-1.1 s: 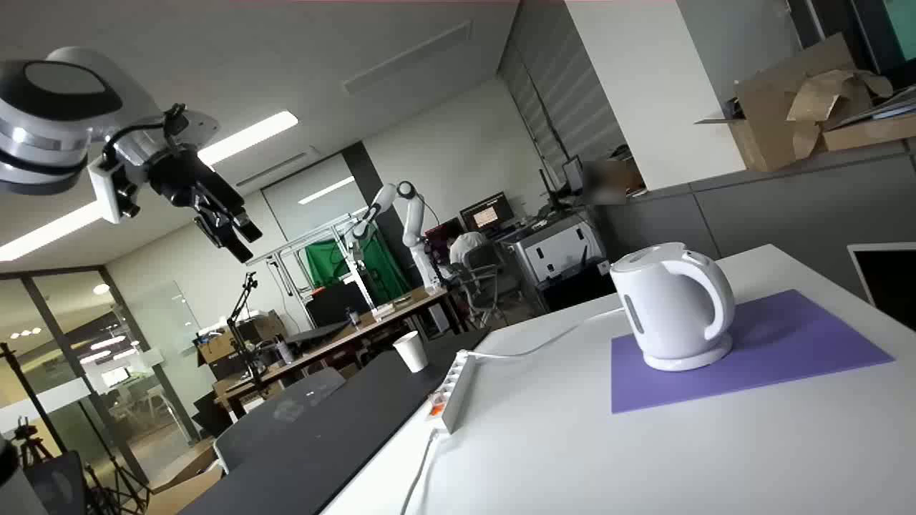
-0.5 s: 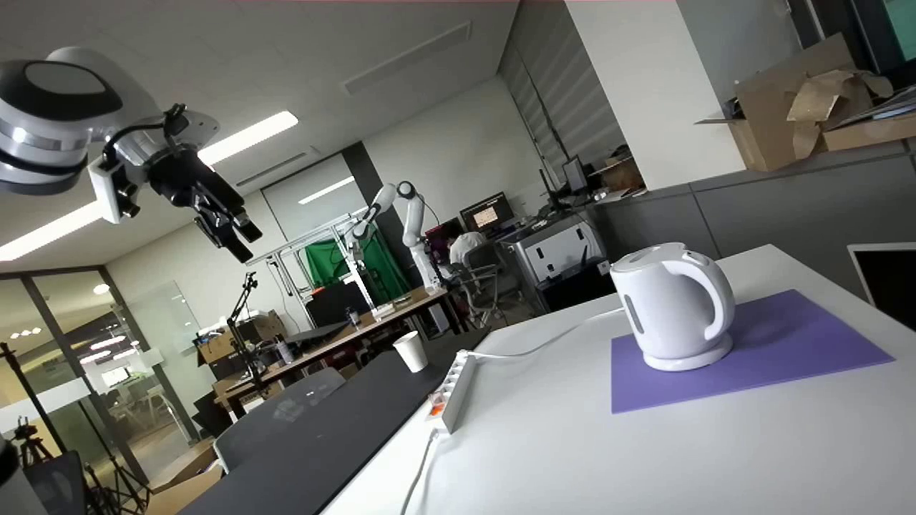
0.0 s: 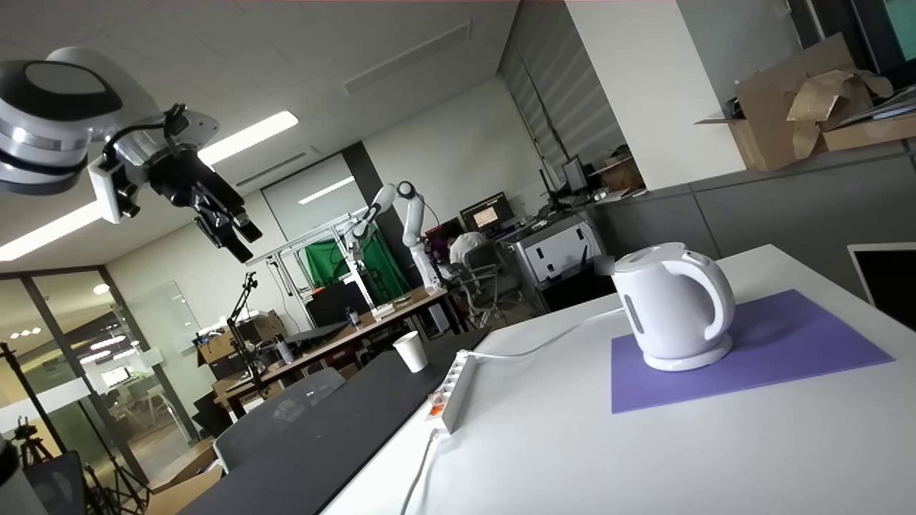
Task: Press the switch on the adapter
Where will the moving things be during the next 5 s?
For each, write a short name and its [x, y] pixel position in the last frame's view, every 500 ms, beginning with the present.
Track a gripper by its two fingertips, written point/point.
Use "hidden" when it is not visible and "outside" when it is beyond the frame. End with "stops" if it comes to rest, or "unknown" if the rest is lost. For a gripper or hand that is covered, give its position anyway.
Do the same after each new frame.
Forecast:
gripper: [258, 237]/[249, 257] [258, 237]/[249, 257] [258, 237]/[249, 257] [283, 230]/[271, 249] [363, 262]/[343, 276] [400, 306]/[372, 322] [407, 322]/[375, 340] [407, 321]/[375, 339] [412, 326]/[379, 345] [427, 357]/[400, 369] [426, 379]/[417, 383]

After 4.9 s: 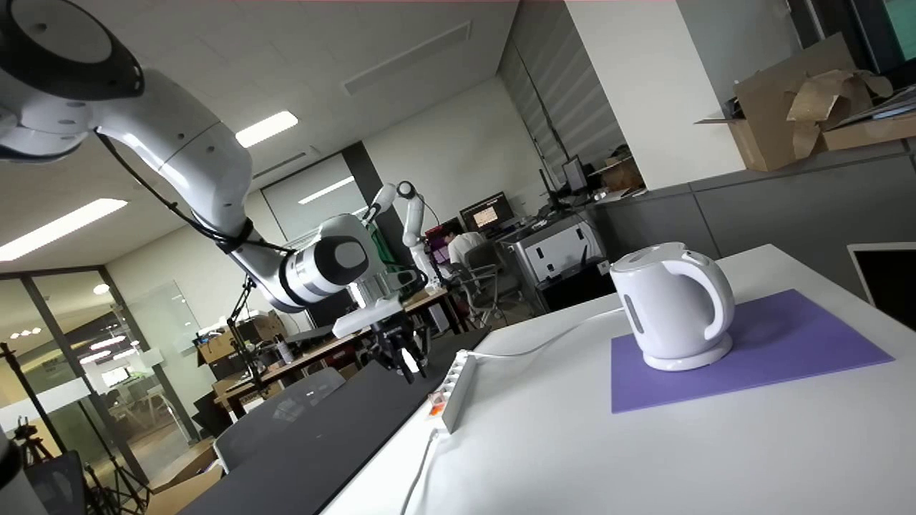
gripper: [427, 374]/[412, 380] [428, 392]/[428, 392] [431, 398]/[431, 398] [431, 398]/[431, 398] [436, 407]/[435, 407] [438, 407]/[438, 408] [438, 408]/[438, 408] [435, 408]/[435, 409] [433, 409]/[433, 409] [418, 394]/[417, 394] [420, 370]/[410, 378]

